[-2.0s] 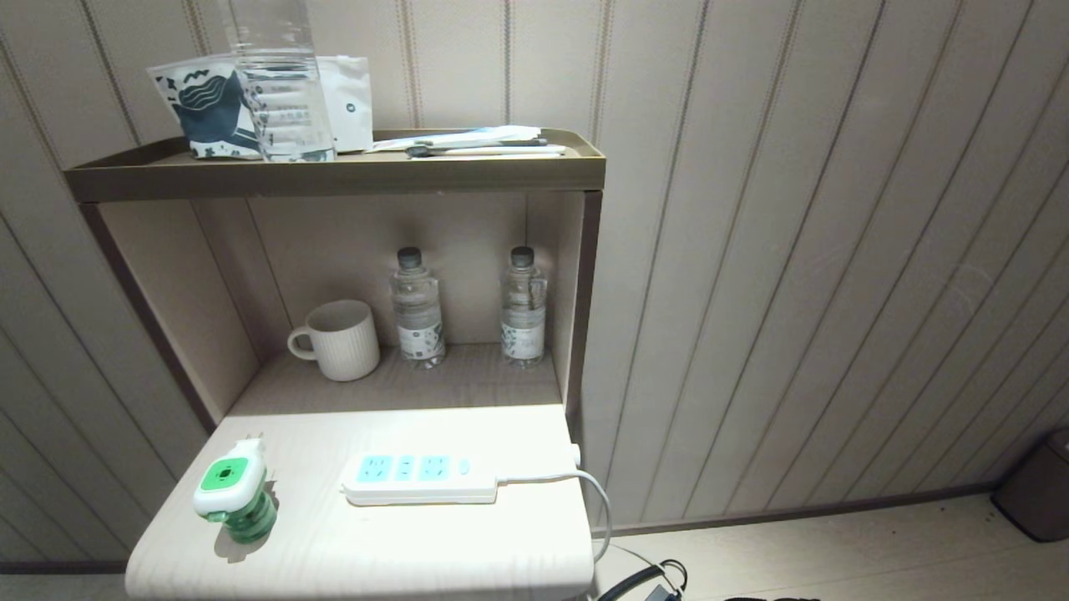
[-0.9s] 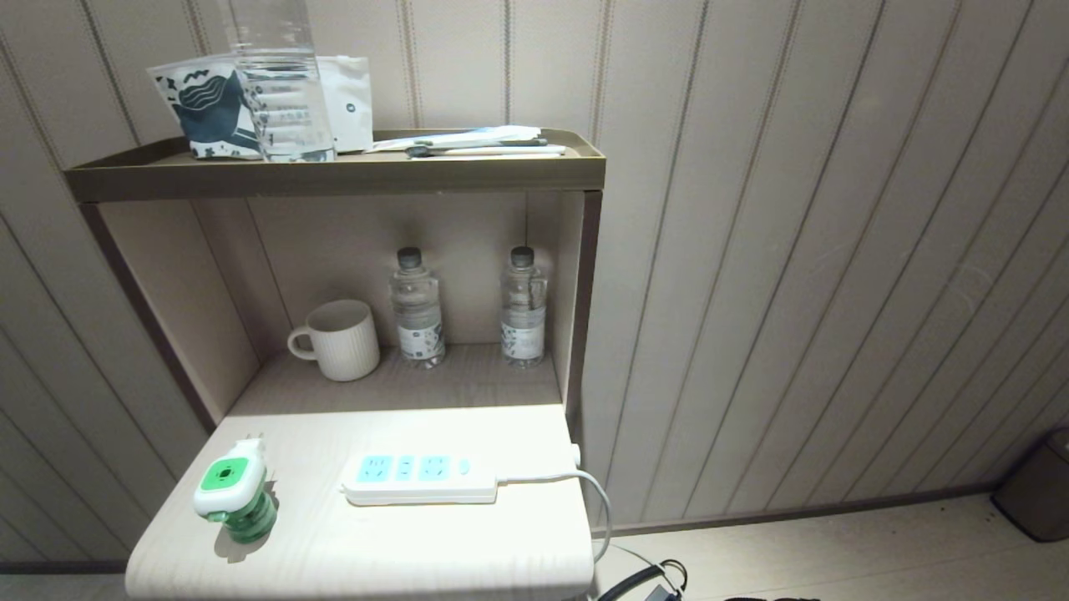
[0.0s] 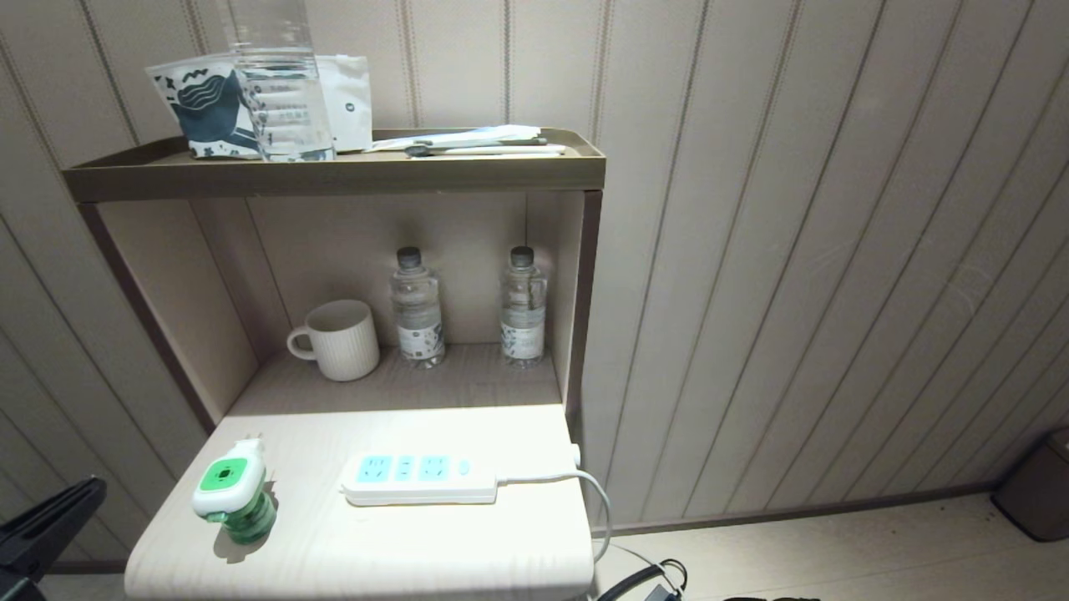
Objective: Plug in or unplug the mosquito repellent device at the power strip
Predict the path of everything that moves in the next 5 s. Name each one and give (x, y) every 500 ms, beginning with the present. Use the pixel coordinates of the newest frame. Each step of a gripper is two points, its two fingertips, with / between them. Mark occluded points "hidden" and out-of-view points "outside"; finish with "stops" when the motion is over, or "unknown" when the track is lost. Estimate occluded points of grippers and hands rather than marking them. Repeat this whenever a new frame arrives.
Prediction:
green and white mosquito repellent device: (237, 489) (237, 489) (237, 489) (237, 489) (237, 489) (237, 489) (236, 488) (234, 487) (232, 486) (210, 456) (210, 454)
white power strip: (419, 476) (419, 476) (419, 476) (419, 476) (419, 476) (419, 476) (419, 475) (418, 473) (418, 471) (413, 442) (413, 441)
robot's left gripper: (99, 492)/(102, 492) (134, 514)/(137, 514) (201, 519)/(203, 520) (217, 469)/(219, 469) (217, 472)/(219, 472) (185, 492)/(187, 492) (148, 508)/(151, 508) (137, 487)/(140, 487) (132, 486)/(135, 486) (129, 479)/(132, 479) (50, 528)/(53, 528)

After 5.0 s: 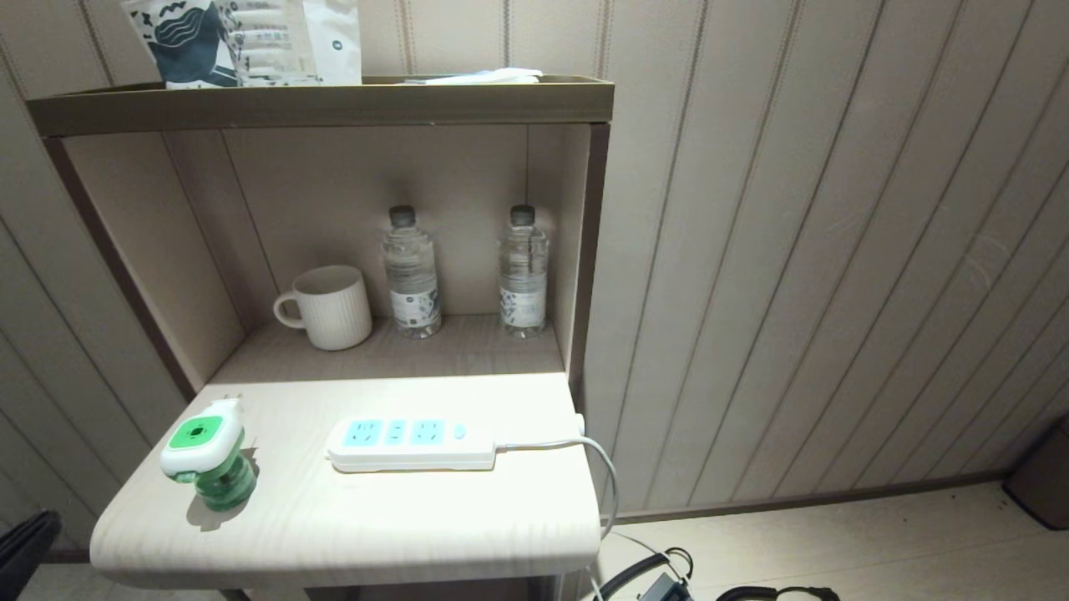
robot's left gripper: (50, 528)/(53, 528) outside (142, 553)/(207, 570) (156, 485)/(245, 495) (172, 444)/(269, 440) (176, 436)/(277, 428) (184, 422)/(285, 411) stops

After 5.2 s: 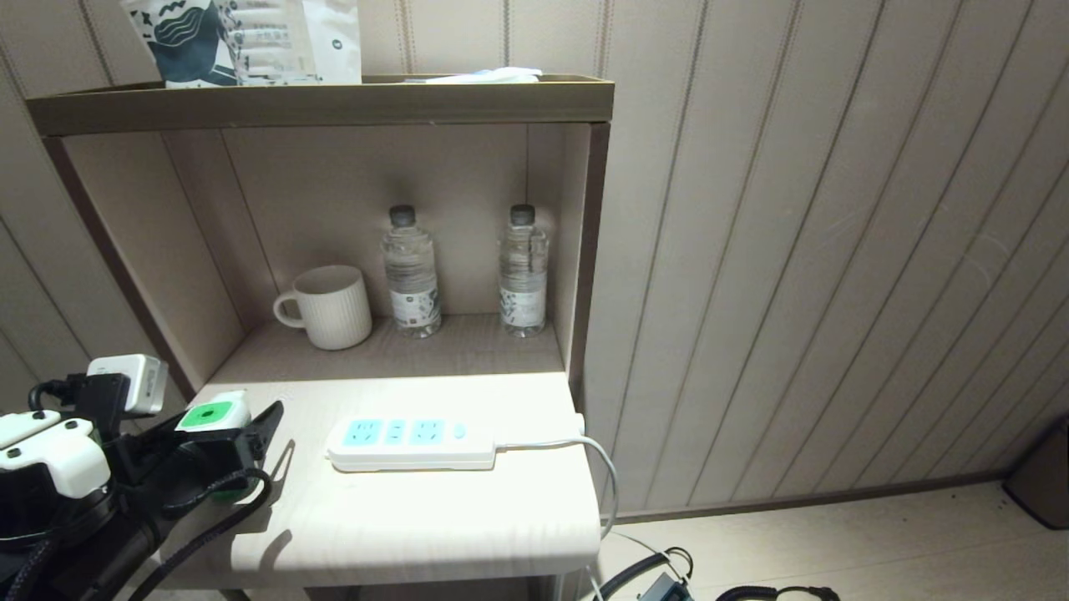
green and white mosquito repellent device: (220, 441) (219, 440) (214, 440) (202, 444) (190, 447) (167, 443) (139, 422) (116, 413) (111, 447) (136, 452) (222, 445)
robot's left gripper: (199, 421)/(280, 412) (215, 418)/(268, 412) (214, 417)/(267, 412) (206, 420)/(260, 415) (187, 426)/(245, 423) (167, 418)/(228, 415) (148, 383)/(213, 386) (120, 376)/(189, 387) (153, 431)/(209, 444) (179, 424)/(237, 435) (259, 439)/(317, 449)

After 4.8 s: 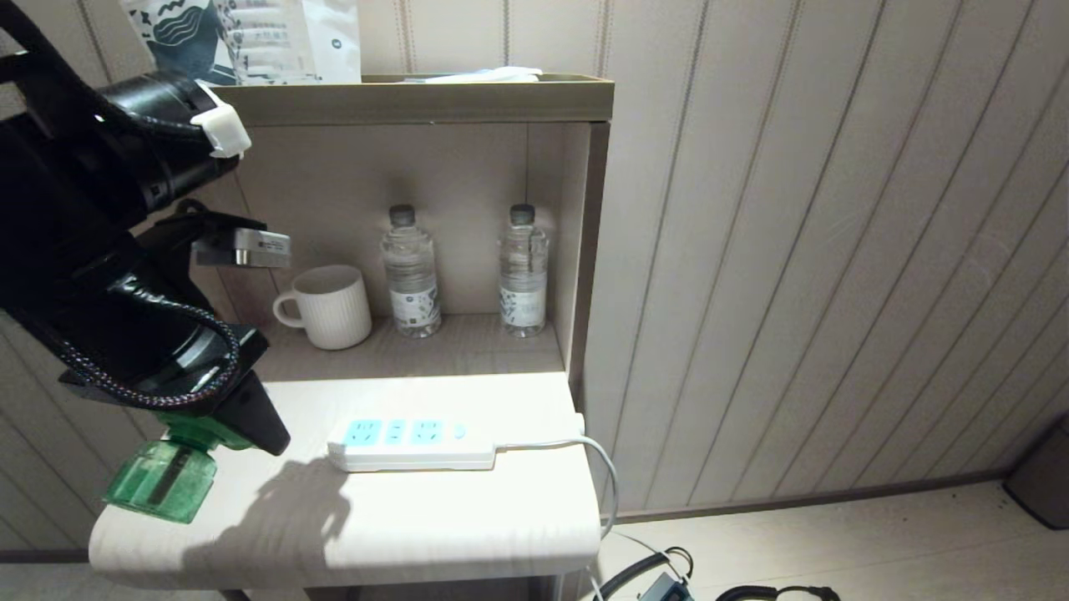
green and white mosquito repellent device: (194, 447) (264, 441) (314, 430) (323, 433) (326, 433) (324, 429) (324, 432) (324, 434) (324, 437) (326, 448) (326, 460)
white power strip: (413, 441) (413, 441) (413, 441) (413, 441) (413, 441) (413, 441) (413, 441) (414, 453) (418, 467) stops
robot's left gripper: (224, 435)/(282, 447) (282, 434)/(339, 443) (325, 423)/(381, 430) (329, 429)/(385, 435) (325, 427)/(383, 432) (325, 427)/(382, 431) (325, 430)/(382, 435) (324, 430)/(381, 435) (324, 436)/(382, 439) (324, 440)/(382, 443) (324, 461)/(384, 462)

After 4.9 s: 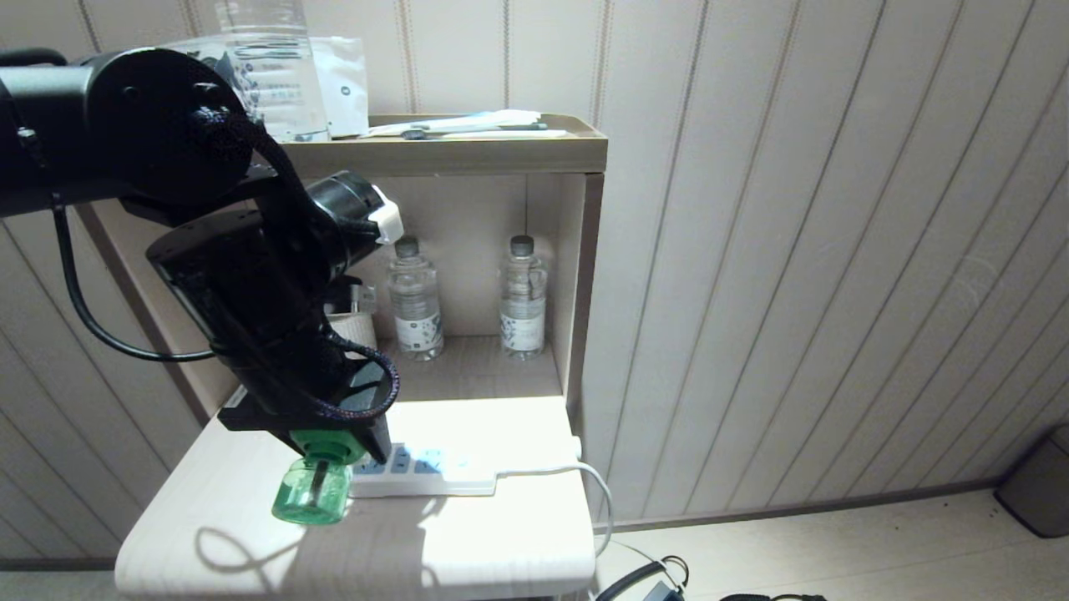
green and white mosquito repellent device: (327, 457) (315, 474) (320, 477) (291, 476) (287, 458) (336, 451) (344, 449) (352, 444) stops
robot's left gripper: (323, 458)/(382, 459) (318, 469)/(380, 471) (324, 473)/(386, 475) (287, 479)/(348, 482) (294, 456)/(348, 464) (331, 449)/(380, 457) (339, 450)/(386, 457) (345, 443)/(392, 449) stops

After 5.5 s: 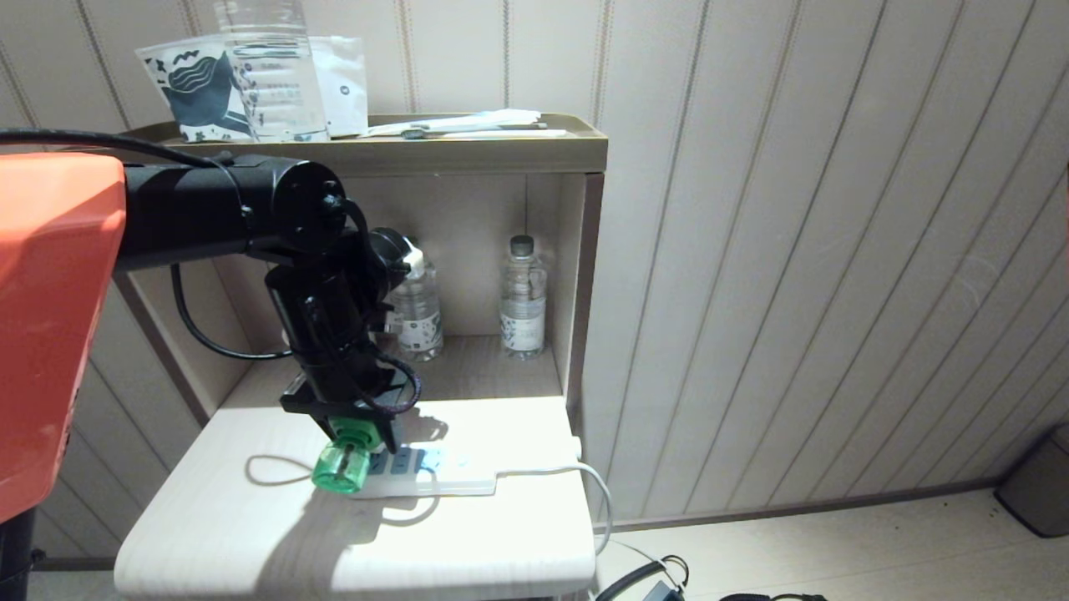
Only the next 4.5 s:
green and white mosquito repellent device: (351, 446) (351, 446) (351, 449) (351, 450) (350, 450) (347, 454) (345, 454) (326, 451) (304, 416) (293, 389)
robot's left gripper: (345, 445)/(392, 451) (344, 446)/(391, 452) (344, 449)/(392, 455) (347, 457)/(393, 463) (338, 460)/(383, 469) (335, 464)/(380, 474) (335, 454)/(379, 466) (316, 453)/(364, 464) (294, 412)/(344, 413) (286, 406)/(333, 404)

